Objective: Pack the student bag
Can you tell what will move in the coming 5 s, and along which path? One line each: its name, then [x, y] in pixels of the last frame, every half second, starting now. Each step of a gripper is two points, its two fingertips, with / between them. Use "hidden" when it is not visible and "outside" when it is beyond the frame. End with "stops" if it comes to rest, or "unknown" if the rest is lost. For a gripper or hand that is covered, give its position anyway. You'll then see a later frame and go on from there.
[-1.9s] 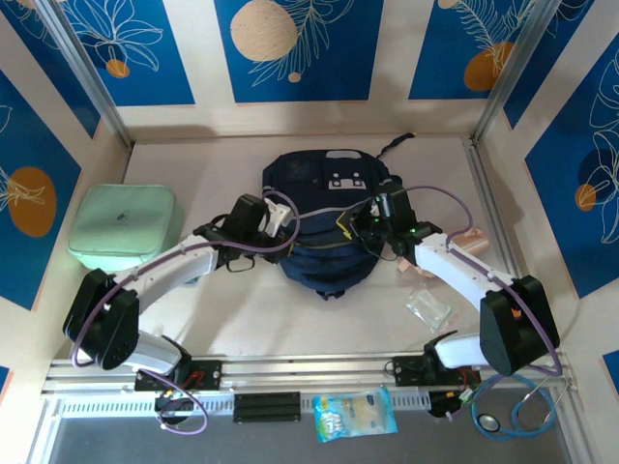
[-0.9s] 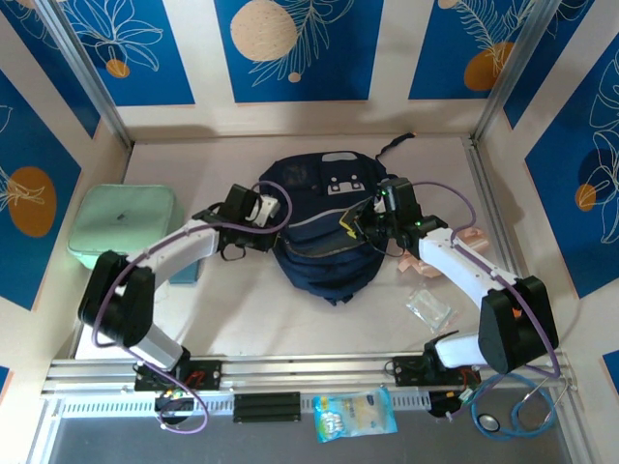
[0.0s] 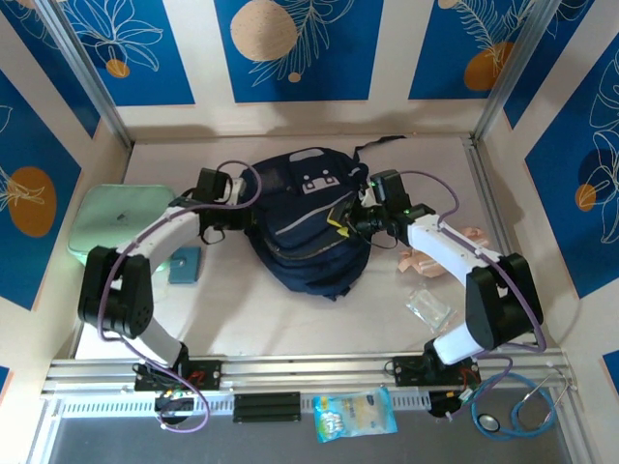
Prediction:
pink pencil case: [444, 252] [444, 252] [444, 252] [439, 248] [436, 233] [430, 216] [430, 217] [412, 217] [369, 221] [332, 227] hidden
robot's left gripper: [241, 221]/[248, 221] [217, 210]/[244, 210] [219, 208]/[249, 208] [228, 213]/[259, 215] [277, 218]/[306, 234] [315, 234]/[328, 254] [317, 244]/[321, 251] [316, 229]/[316, 229] [317, 205]/[317, 205] [326, 193]/[326, 194] [322, 187]/[322, 187]
robot's right gripper: [337, 210]/[340, 217] [414, 209]/[425, 229] [464, 241]/[469, 263] [461, 250]/[462, 259] [458, 230]/[458, 231] [450, 218]/[450, 218] [450, 219]/[450, 219] [445, 213]/[445, 214] [381, 215]/[381, 216] [344, 212]/[344, 212] [321, 194]/[321, 194]

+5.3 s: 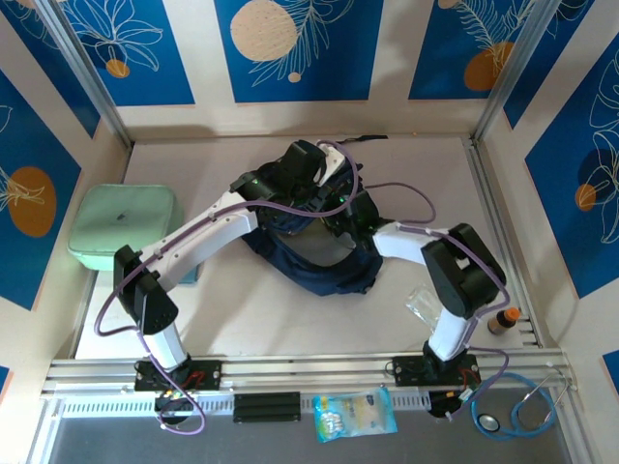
robot's left gripper: [321, 186]/[321, 186] [325, 185]/[325, 185] [327, 185]/[327, 185] [327, 185]/[327, 186] [326, 206]/[348, 220] [249, 226]/[269, 218] [257, 224]/[264, 216] [264, 219]/[267, 215] [264, 217]/[264, 217] [260, 221]/[260, 221] [258, 222]/[259, 222]
robot's right gripper: [326, 191]/[327, 202] [326, 207]/[327, 214] [307, 198]/[307, 201] [335, 203]/[338, 216] [406, 204]/[411, 222] [355, 207]/[366, 222] [337, 205]/[350, 219] [339, 207]/[350, 221] [343, 212]/[352, 224] [364, 219]/[374, 234] [354, 200]/[363, 212]

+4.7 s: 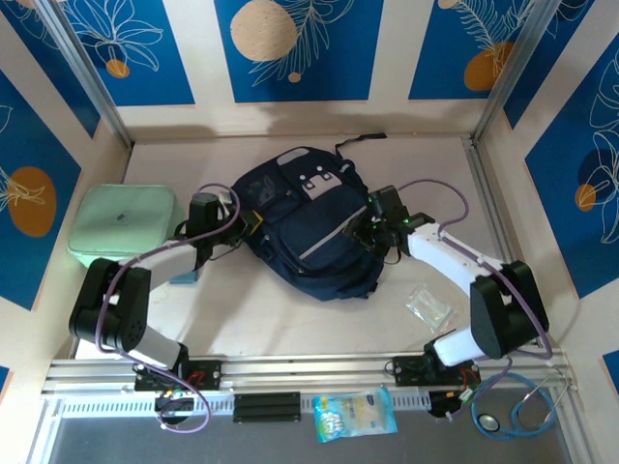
navy blue backpack: [309, 221] [305, 204] [307, 206] [308, 207] [308, 207] [308, 207] [308, 207] [306, 206] [301, 202] [289, 198] [278, 201]
robot's left gripper: [260, 221]/[260, 221] [268, 228]/[268, 228] [283, 238]/[284, 238] [284, 237]/[284, 237] [284, 237]/[284, 237] [284, 237]/[284, 237] [281, 238]/[281, 238] [281, 238]/[281, 238] [267, 233]/[267, 233] [240, 234]/[250, 223] [253, 235]/[258, 222]
robot's right gripper: [360, 222]/[370, 236] [351, 172]/[361, 183] [363, 177]/[378, 189] [305, 241]/[316, 246] [300, 232]/[310, 237] [314, 236]/[318, 238] [331, 240]/[336, 243] [332, 241]/[334, 242] [350, 232]/[350, 232] [308, 217]/[308, 217] [287, 230]/[287, 230]

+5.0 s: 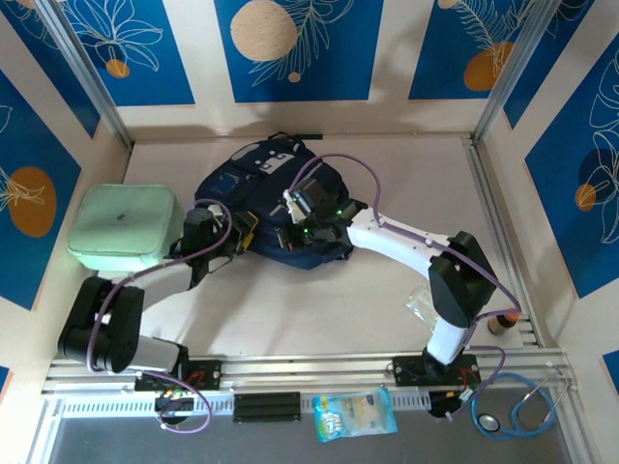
navy blue backpack: [278, 201] [277, 203] [277, 203] [277, 203] [278, 203] [311, 214] [304, 211] stops
robot's left gripper: [253, 235]/[258, 222] [254, 234]/[258, 222] [258, 232]/[260, 224] [261, 230]/[261, 229] [262, 229]/[262, 229] [251, 220]/[258, 212] [234, 235]/[240, 224] [251, 238]/[255, 229] [257, 233]/[258, 232] stops
robot's right gripper: [287, 230]/[287, 230] [284, 234]/[285, 234] [283, 234]/[283, 234] [315, 231]/[315, 231] [336, 221]/[336, 221] [310, 249]/[310, 249] [269, 235]/[270, 235] [269, 237]/[269, 237] [285, 243]/[285, 243] [344, 240]/[345, 240] [363, 214]/[363, 215]

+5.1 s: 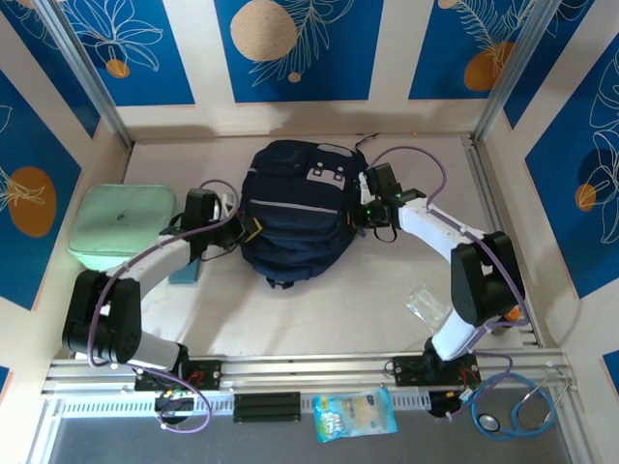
robot's left gripper: [258, 230]/[258, 230] [260, 231]/[260, 231] [256, 232]/[256, 232] [253, 233]/[254, 233] [251, 236]/[254, 233] [251, 238]/[254, 236] [251, 239]/[254, 236] [251, 237]/[254, 235] [251, 237]/[254, 235] [250, 236]/[253, 234] [236, 236]/[246, 229]
robot's right gripper: [363, 210]/[365, 211] [366, 202]/[369, 203] [387, 187]/[393, 189] [357, 187]/[371, 195] [329, 198]/[343, 206] [326, 219]/[337, 224] [331, 224]/[337, 226] [331, 226]/[339, 228] [334, 229]/[340, 231] [332, 226]/[336, 229] [331, 220]/[335, 222]

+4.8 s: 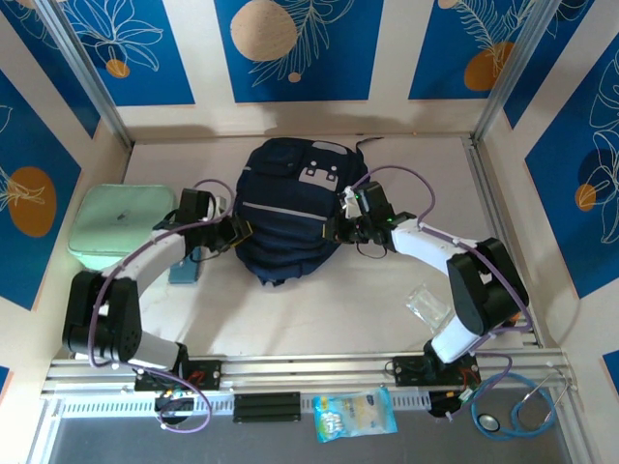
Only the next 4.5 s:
robot's left gripper: [242, 240]/[249, 234] [257, 238]/[266, 227] [272, 231]/[276, 223] [271, 220]/[271, 220] [261, 214]/[261, 214] [260, 214]/[260, 214] [258, 213]/[258, 213] [258, 213]/[258, 213] [258, 211]/[258, 211] [262, 208]/[262, 208]
robot's right gripper: [330, 223]/[333, 225] [332, 216]/[338, 219] [338, 217]/[344, 220] [334, 214]/[347, 218] [310, 215]/[328, 214] [311, 219]/[330, 215] [324, 215]/[336, 214] [324, 215]/[324, 215] [313, 228]/[313, 228] [294, 236]/[299, 235]

